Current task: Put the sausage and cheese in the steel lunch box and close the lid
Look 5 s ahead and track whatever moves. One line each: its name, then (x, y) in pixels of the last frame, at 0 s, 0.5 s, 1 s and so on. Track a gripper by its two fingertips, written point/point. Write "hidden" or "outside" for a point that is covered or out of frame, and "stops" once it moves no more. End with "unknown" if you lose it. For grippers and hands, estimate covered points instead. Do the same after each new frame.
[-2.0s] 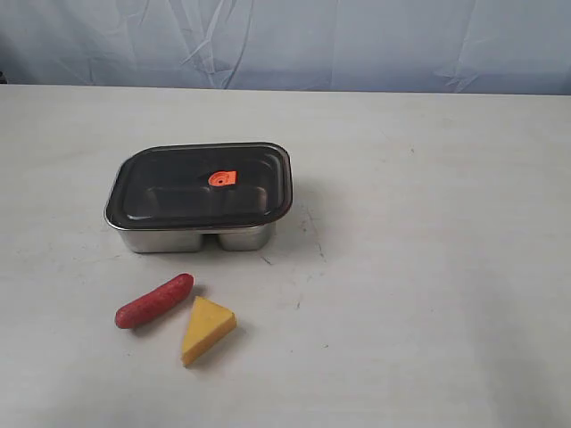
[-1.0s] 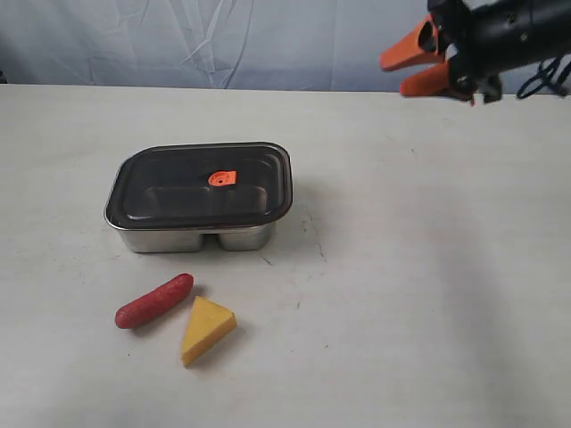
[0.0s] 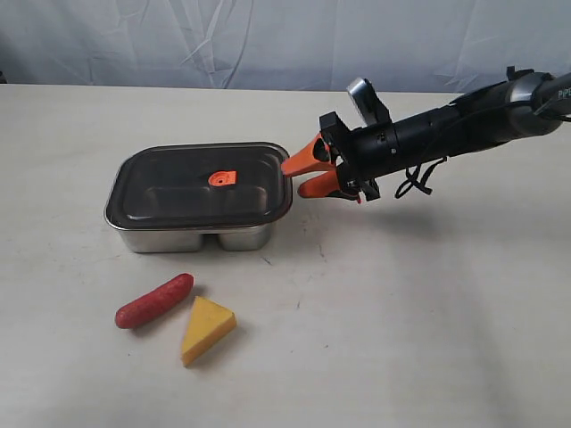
dark translucent lid with orange valve: (200, 185) (200, 185) (203, 151) (206, 117) (297, 59) (382, 96) (371, 177) (355, 220) (353, 236) (352, 245) (352, 245)
robot's right gripper: (278, 168)/(296, 190) (264, 178)/(281, 197) (268, 192)/(273, 198) (281, 126)/(283, 130) (355, 66)/(358, 69) (459, 73)/(463, 67) (381, 189)/(382, 184) (362, 300)/(362, 296) (349, 340)/(357, 300) (341, 321)/(352, 284) (343, 311)/(358, 273)

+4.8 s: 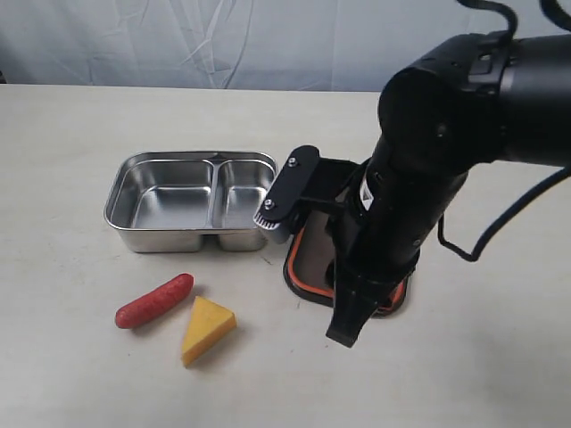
red sausage: (154, 301) (154, 301) (154, 301) (154, 301) (154, 301) (154, 301) (160, 308) (160, 229) (158, 162) (172, 189) (161, 197)
robot's left gripper: outside outside outside (76, 212)/(76, 213) (111, 283)/(145, 302) (127, 281)/(157, 304) (160, 305)/(176, 327) (149, 299)/(166, 318) (148, 154)/(170, 170) (150, 157)/(178, 177) (143, 192)/(184, 213)
robot's right gripper: (341, 313)/(354, 276) (345, 309)/(361, 270) (338, 283)/(354, 245) (336, 281)/(353, 243) (336, 280)/(353, 242) (336, 279)/(353, 242) (338, 281)/(355, 243) (343, 286)/(360, 248) (347, 290)/(363, 252) (345, 291)/(362, 253) (355, 300)/(372, 262)

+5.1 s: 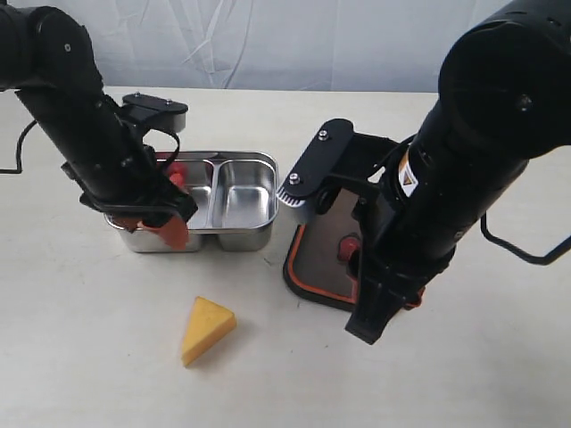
yellow cheese wedge: (207, 329) (207, 329) (207, 329) (207, 331) (203, 335) (200, 340) (197, 344) (193, 338) (189, 329) (191, 250) (184, 175)
robot's left gripper: (142, 224)/(184, 242) (194, 308)/(236, 336) (193, 300)/(238, 328) (189, 311)/(234, 338) (203, 327)/(252, 344) (200, 339)/(240, 357) (199, 343)/(237, 363) (190, 343)/(228, 365) (198, 319)/(235, 341) (203, 236)/(238, 262) (186, 152)/(223, 174)

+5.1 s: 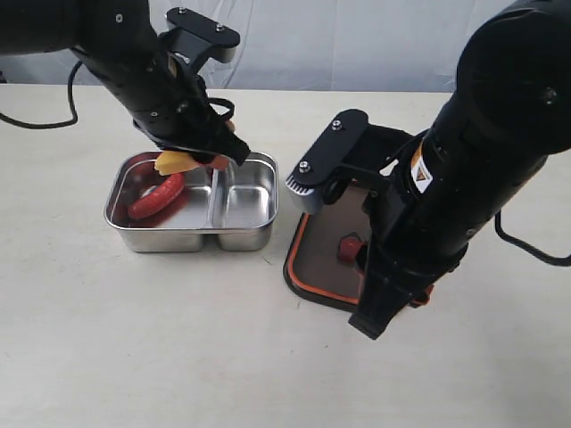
dark translucent lid with orange valve: (352, 245) (352, 245) (352, 245) (352, 245) (352, 245) (352, 245) (369, 249) (376, 220) (357, 178) (323, 153) (294, 147)
yellow cheese wedge: (183, 160) (219, 179) (234, 206) (241, 204) (246, 202) stops
robot's left gripper: (192, 144)/(228, 166) (225, 168)/(257, 187) (225, 167)/(263, 192) (204, 179)/(206, 181) (201, 174)/(202, 174) (177, 214)/(178, 214) (178, 215)/(179, 215) (200, 211)/(242, 223) (214, 133)/(256, 123) (213, 110)/(247, 90) (210, 103)/(244, 84)
robot's right gripper: (368, 301)/(388, 263) (388, 305)/(409, 266) (393, 292)/(417, 255) (429, 226)/(467, 209) (433, 199)/(478, 195) (395, 185)/(433, 181) (396, 213)/(425, 209) (415, 187)/(425, 186) (401, 131)/(411, 130) (368, 106)/(378, 107) (330, 106)/(340, 107)

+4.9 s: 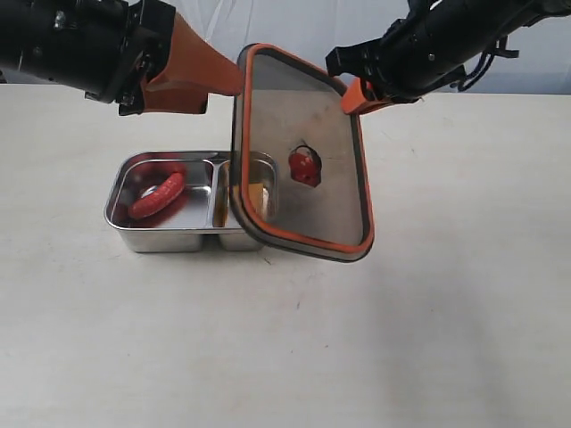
dark translucent lid with orange valve: (302, 153) (264, 127) (240, 123) (227, 121) (217, 104) (208, 88) (191, 103) (188, 139) (182, 166) (178, 177) (180, 184)
robot's left gripper: (210, 103)/(244, 84) (209, 108)/(244, 93) (222, 118)/(231, 117) (202, 115)/(212, 115) (147, 88)/(157, 95) (127, 48)/(133, 62) (154, 101)/(156, 115) (165, 137)/(167, 150) (175, 163)/(176, 176) (180, 177)/(180, 189) (181, 198)/(181, 210)
robot's right gripper: (344, 107)/(354, 107) (318, 76)/(328, 78) (315, 76)/(318, 76) (319, 65)/(362, 68) (348, 45)/(396, 51) outside/(484, 1) outside (504, 25)/(562, 39) (504, 22)/(562, 36) (504, 25)/(562, 37) (503, 28)/(561, 41)

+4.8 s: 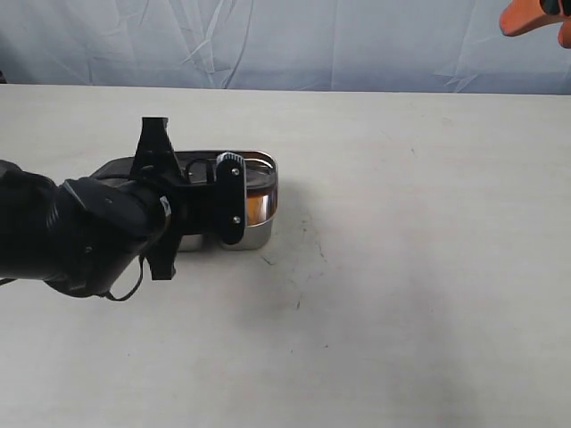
dark translucent lid with orange valve: (180, 182) (179, 188) (179, 193) (173, 198) (167, 202) (165, 202) stops
yellow cheese wedge: (246, 202) (245, 202) (243, 202) (237, 204) (230, 208) stops
steel two-compartment lunch box: (192, 202) (189, 203) (187, 204) (181, 207) (175, 211) stops
robot's left gripper: (183, 191)/(183, 203) (179, 206)/(180, 236) (167, 207)/(172, 247) (160, 203)/(165, 250) (151, 194)/(160, 243) (134, 192)/(143, 241) (122, 202)/(133, 252) (90, 201)/(107, 252) (37, 214)/(38, 214) (2, 265)/(3, 265) (38, 248)/(39, 248)
robot's right gripper: (504, 25)/(562, 37) (502, 29)/(560, 41) (502, 30)/(560, 41) (502, 30)/(560, 40) (502, 28)/(560, 38) (503, 24)/(559, 33) (499, 23)/(554, 34) (387, 143)/(425, 160) (387, 141)/(425, 158) (387, 142)/(426, 158) (389, 146)/(428, 161)

